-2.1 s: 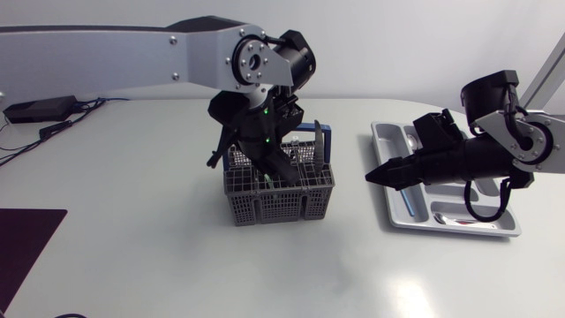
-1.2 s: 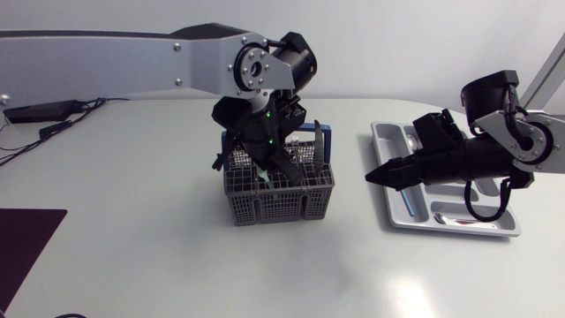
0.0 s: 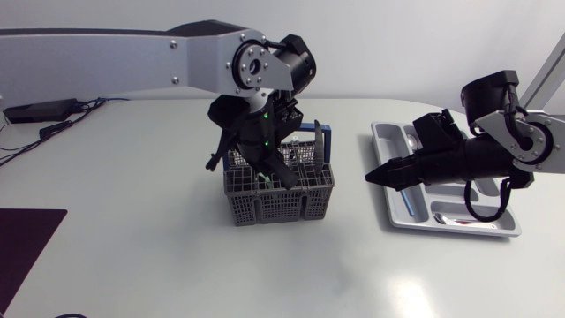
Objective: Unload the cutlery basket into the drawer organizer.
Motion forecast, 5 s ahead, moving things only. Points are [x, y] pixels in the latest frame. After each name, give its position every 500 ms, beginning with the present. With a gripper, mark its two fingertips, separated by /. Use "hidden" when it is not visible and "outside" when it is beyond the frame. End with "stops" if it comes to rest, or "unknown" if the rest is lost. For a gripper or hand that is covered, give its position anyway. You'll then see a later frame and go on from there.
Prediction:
green plastic spoon: [267, 183] [267, 175] [267, 170] hidden [281, 162] [323, 180] [325, 179] [327, 178] [328, 178] [340, 181] [388, 184]
robot's left gripper: [258, 173]/[263, 179] [256, 157]/[260, 162] [255, 144]/[258, 150] [243, 121]/[246, 128] [263, 143]/[267, 148] [301, 163]/[306, 165] [308, 168]/[313, 169] [310, 169]/[315, 171] [311, 171]/[316, 173] [298, 153]/[327, 161] [270, 143]/[302, 150]
robot's right gripper: [364, 180]/[376, 177] [363, 181]/[375, 178] [361, 183]/[373, 180] [362, 182]/[374, 178] [368, 182]/[381, 170] [351, 208]/[364, 186] [324, 204]/[339, 183] [325, 195]/[337, 178] [328, 184]/[331, 180] [332, 188]/[334, 185] [389, 186]/[391, 183]

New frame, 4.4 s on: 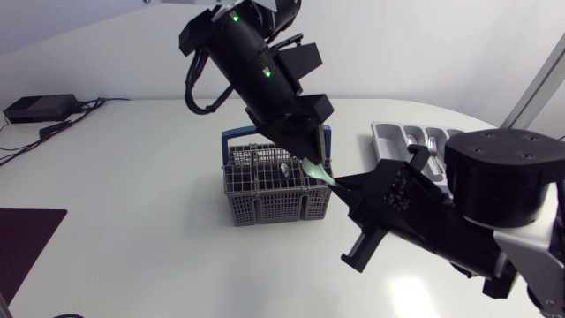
green plastic spoon: [330, 181] [379, 180] [423, 197] [456, 200] [458, 205] [459, 210] [461, 215] stops
robot's left gripper: [303, 164]/[325, 171] [274, 136]/[306, 142] [261, 166]/[292, 176] [260, 164]/[292, 173] [260, 164]/[292, 173] [260, 164]/[292, 174] [260, 164]/[292, 174] [268, 174]/[298, 184] [264, 175]/[293, 186] [261, 183]/[289, 196] [250, 173]/[278, 196]
robot's right gripper: [330, 187]/[332, 184] [377, 188]/[379, 185] [418, 202]/[419, 200] [448, 204]/[449, 202] [461, 212]/[461, 210] [455, 219]/[455, 211] [460, 196]/[463, 180] [445, 181]/[453, 166] [408, 191]/[421, 175] [391, 207]/[404, 190] [379, 200]/[393, 182]

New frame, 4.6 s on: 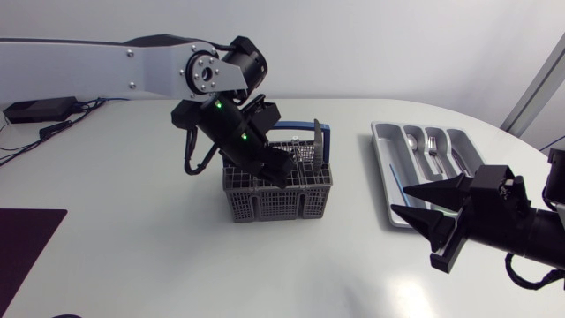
robot's left gripper: [262, 183]/[291, 196] [237, 177]/[263, 202] [222, 194]/[242, 223] [216, 185]/[236, 211] [224, 156]/[247, 176] [255, 167]/[283, 179] [252, 162]/[283, 170] [259, 160]/[292, 167] [265, 165]/[292, 169] [270, 171]/[287, 173] [279, 173]/[289, 174]
robot's right gripper: [389, 208]/[402, 190] [373, 195]/[387, 178] [336, 164]/[348, 155] [313, 176]/[325, 166] [320, 161]/[334, 150] [336, 165]/[351, 156] [341, 181]/[356, 171] stops

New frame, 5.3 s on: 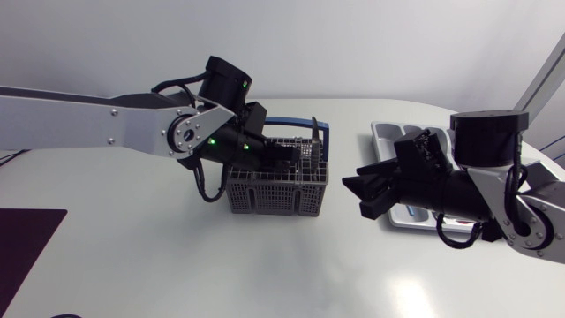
small metal spoon: hidden hidden hidden hidden hidden [293, 138] [311, 164] [331, 194] [336, 213] stops
robot's left gripper: [283, 172]/[289, 172] [277, 167]/[283, 167] [280, 163]/[285, 163] [282, 150]/[287, 149] [271, 139]/[276, 139] [290, 144]/[295, 145] [315, 159]/[319, 162] [332, 202]/[334, 207] [333, 216]/[333, 222] stops
robot's right gripper: [342, 182]/[357, 173] [342, 184]/[357, 175] [342, 185]/[358, 175] [342, 185]/[358, 175] [343, 185]/[358, 175] [361, 173]/[377, 160] [367, 201]/[377, 182] [349, 211]/[349, 189] [341, 238]/[335, 219] [336, 234]/[332, 223] [336, 231]/[333, 221]

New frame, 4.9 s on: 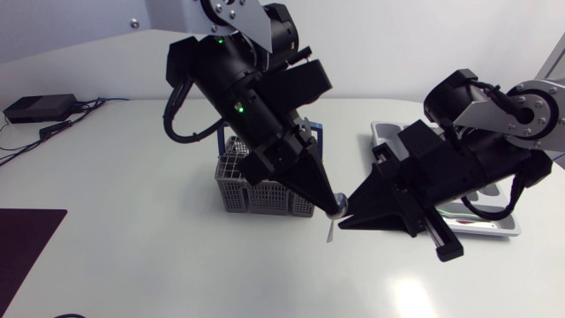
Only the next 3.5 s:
small metal spoon: [335, 215] [337, 216] [339, 218] [361, 202] [412, 189] [458, 193] [475, 204] [478, 215]
robot's left gripper: [332, 218]/[332, 224] [334, 218]/[333, 223] [335, 217]/[334, 222] [339, 170]/[345, 194] [303, 136]/[327, 156] [289, 137]/[315, 154] [283, 140]/[309, 157] [280, 138]/[307, 154]
robot's right gripper: [337, 230]/[334, 220] [332, 237]/[328, 227] [332, 232]/[332, 231] [342, 225]/[342, 225] [410, 195]/[410, 195] [460, 200]/[460, 200] [470, 211]/[470, 211] [461, 225]/[468, 214]

